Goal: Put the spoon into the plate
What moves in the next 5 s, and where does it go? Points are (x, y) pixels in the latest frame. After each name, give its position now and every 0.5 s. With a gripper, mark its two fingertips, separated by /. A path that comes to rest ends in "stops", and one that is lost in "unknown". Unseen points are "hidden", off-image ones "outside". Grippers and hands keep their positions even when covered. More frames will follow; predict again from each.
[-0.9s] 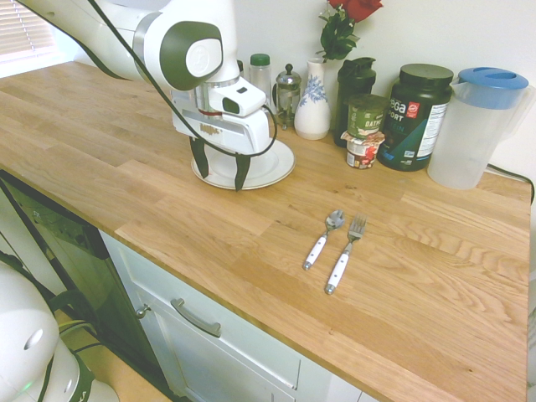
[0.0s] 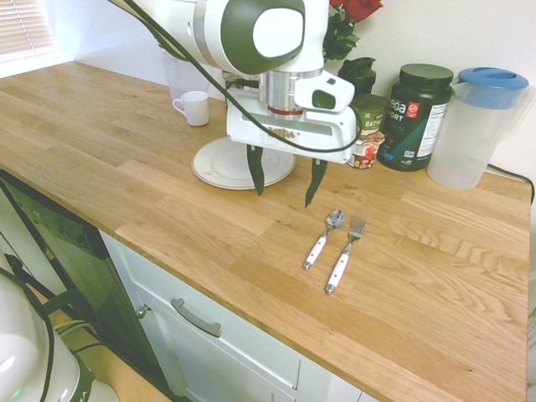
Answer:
white-handled spoon: (323, 240) (323, 240) (323, 240) (319, 238) (314, 235) (312, 213) (279, 181) (244, 149) (239, 146) (240, 151) (241, 155)
robot gripper: (260, 196)/(306, 207) (276, 229)/(322, 247) (281, 238)/(322, 255) (292, 241)/(317, 251) (301, 244)/(309, 248) (301, 222)/(308, 225) (269, 189)/(276, 192) (235, 156)/(242, 158) (231, 153)/(237, 155) (231, 157)/(238, 160) (231, 155)/(242, 157)

